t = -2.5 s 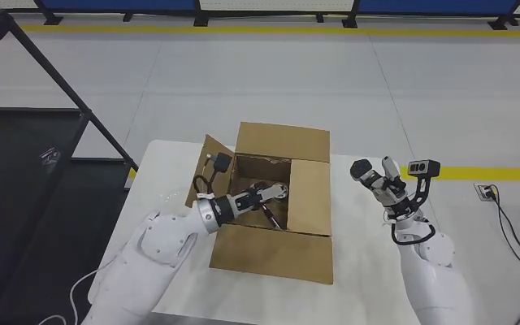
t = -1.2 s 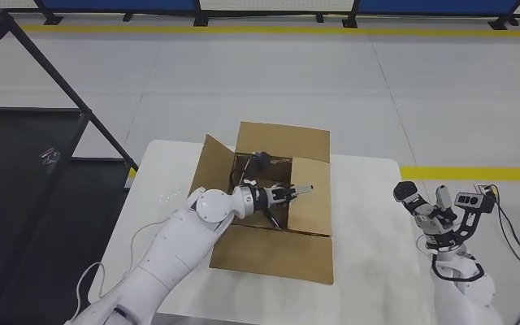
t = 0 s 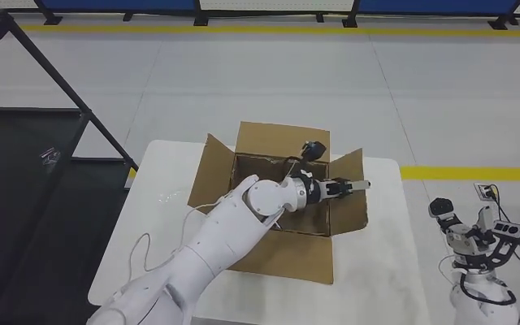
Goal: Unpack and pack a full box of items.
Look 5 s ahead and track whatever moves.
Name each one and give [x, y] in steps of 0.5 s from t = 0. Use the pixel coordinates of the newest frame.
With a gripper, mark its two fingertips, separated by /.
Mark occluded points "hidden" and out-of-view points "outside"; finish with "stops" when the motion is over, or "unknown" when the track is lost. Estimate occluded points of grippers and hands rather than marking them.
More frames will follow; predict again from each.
small spray can: hidden hidden hidden hidden [301, 201] [301, 201] [301, 201] hidden [301, 201] [301, 201] [333, 176]
robot's left gripper: [338, 188]/[370, 184] [341, 199]/[376, 193] [340, 179]/[372, 170] [287, 141]/[304, 128] [263, 139]/[271, 128] [271, 143]/[278, 137] [248, 154]/[250, 151] [240, 162]/[239, 157] [220, 159]/[213, 154] [222, 159]/[215, 155] [227, 158]/[222, 154]
robot's right gripper: [493, 209]/[437, 199] [494, 209]/[437, 199] [486, 199]/[431, 187] [370, 190]/[363, 169] [356, 186]/[353, 167] [293, 207]/[322, 173] [279, 214]/[309, 176] [273, 217]/[302, 177] [284, 216]/[310, 182] [292, 205]/[306, 190] [311, 179]/[320, 171]

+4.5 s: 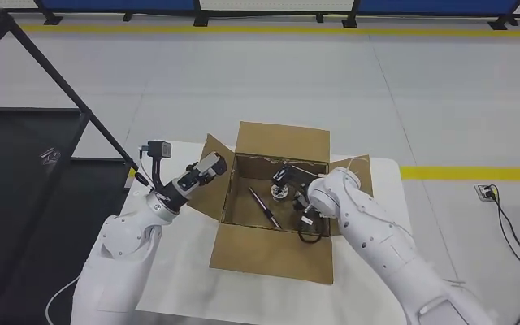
small spray can: [301, 201] [333, 176] [372, 179] [386, 201] stops
round metal part: [279, 192] [280, 193] [280, 193] [280, 193] [280, 193] [280, 193] [280, 193] [280, 193] [280, 193] [302, 186] [329, 179]
robot's left gripper: [222, 159]/[215, 155] [227, 158]/[222, 154] [232, 160]/[228, 155] [237, 162]/[234, 156] [239, 161]/[240, 157] [236, 160]/[235, 155] [214, 149]/[205, 145] [211, 150]/[199, 147] [210, 150]/[198, 146] [214, 149]/[204, 144] [226, 148]/[217, 142]
robot's right gripper: [292, 205]/[306, 190] [311, 179]/[320, 171] [396, 166]/[412, 164] [383, 201]/[395, 199] [372, 204]/[405, 197] [372, 163]/[433, 155] [275, 209]/[306, 168] [263, 208]/[294, 182] [268, 200]/[293, 186] [254, 184]/[265, 173] [304, 182]/[321, 169]

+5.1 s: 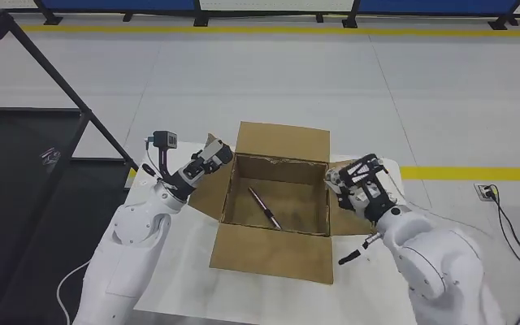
round metal part: [334, 177] [358, 216] [357, 222] [378, 225] [385, 231] stops
robot's left gripper: [227, 148]/[219, 143] [233, 146]/[225, 139] [232, 145]/[225, 139] [232, 146]/[226, 138] [236, 145]/[231, 138] [236, 145]/[231, 138] [231, 144]/[224, 138] [215, 145]/[204, 141] [190, 150]/[171, 148] [187, 153]/[165, 147] [185, 154]/[162, 149]
robot's right gripper: [327, 182]/[346, 170] [357, 223]/[375, 216] [345, 225]/[361, 218] [369, 223]/[386, 219] [377, 231]/[394, 228] [370, 234]/[393, 229] [382, 211]/[433, 208] [285, 208]/[323, 169] [244, 215]/[273, 184] [245, 216]/[276, 190] [241, 221]/[275, 200]

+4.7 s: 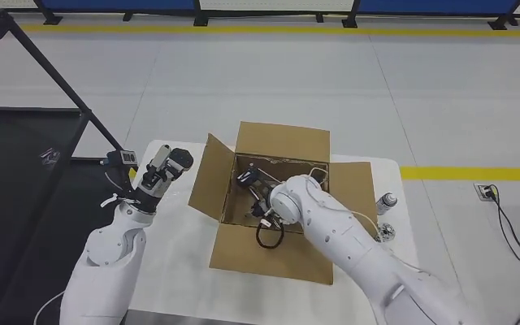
metal rod with black band: [265, 208] [265, 208] [266, 208] [269, 205] [270, 201] [274, 198] [299, 189] [334, 184] [379, 187] [407, 223] [404, 247]
robot's left gripper: [187, 153]/[165, 147] [185, 155]/[162, 151] [186, 155]/[163, 151] [185, 154]/[161, 151] [187, 154]/[164, 152] [189, 155]/[167, 153] [194, 155]/[174, 152] [200, 154]/[181, 151] [210, 156]/[193, 151] [217, 153]/[203, 147] [218, 153]/[205, 146]
robot's right gripper: [244, 218]/[275, 191] [247, 218]/[278, 201] [262, 215]/[275, 208] [266, 204]/[267, 204] [264, 192]/[265, 191] [268, 190]/[269, 190] [289, 188]/[290, 187] [344, 184]/[346, 184] [358, 182]/[359, 182] [422, 222]/[423, 223] [398, 248]/[399, 248]

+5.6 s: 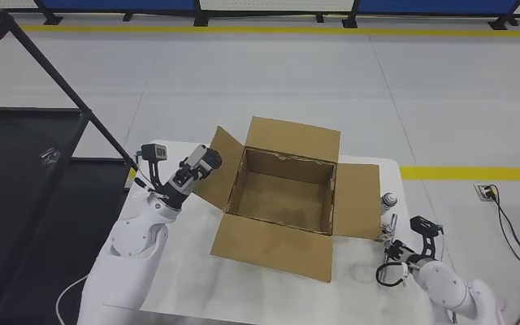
cardboard box: [282, 194] [282, 194] [282, 194] [282, 194] [282, 194] [281, 193] [271, 190] [267, 188] stops
robot's left gripper: [216, 154]/[202, 147] [213, 155]/[199, 149] [213, 153]/[199, 147] [212, 150]/[198, 144] [181, 149]/[163, 144] [169, 154]/[150, 148] [167, 155]/[147, 150] [172, 156]/[152, 152] [184, 152]/[165, 147] [188, 152]/[171, 147] [184, 154]/[166, 149]
robot's right gripper: [387, 244]/[388, 244] [389, 240]/[390, 241] [389, 237]/[396, 241] [403, 218]/[415, 229] [388, 192]/[404, 209] [349, 175]/[376, 187] [336, 168]/[364, 178] [330, 162]/[359, 172] [367, 189]/[402, 197] [365, 195]/[401, 201] [387, 228]/[436, 230]

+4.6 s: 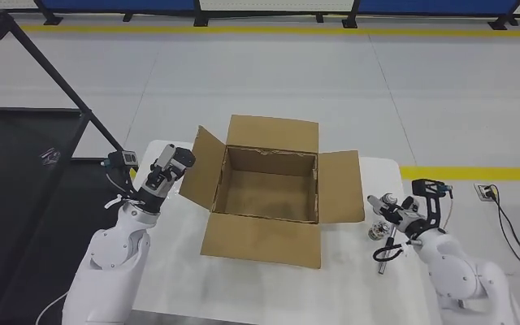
metal rod with black band: [390, 243] [390, 243] [390, 243] [390, 243] [390, 243] [390, 243] [405, 227] [364, 191] [329, 161] [314, 160] [261, 168]
robot's left gripper: [188, 152]/[171, 147] [185, 154]/[167, 148] [186, 153]/[170, 147] [180, 154]/[163, 148] [177, 155]/[159, 150] [175, 156]/[156, 151] [173, 155]/[154, 150] [166, 157]/[145, 154] [147, 170]/[118, 171] stops
robot's right gripper: [367, 197]/[407, 202] [392, 233]/[441, 236] [388, 244]/[438, 247] [385, 241]/[420, 243] [384, 240]/[403, 242] [384, 239]/[393, 240] [404, 222]/[405, 222] [402, 175]/[403, 175] [316, 158]/[317, 158] [312, 158]/[313, 158] [258, 167]/[259, 167]

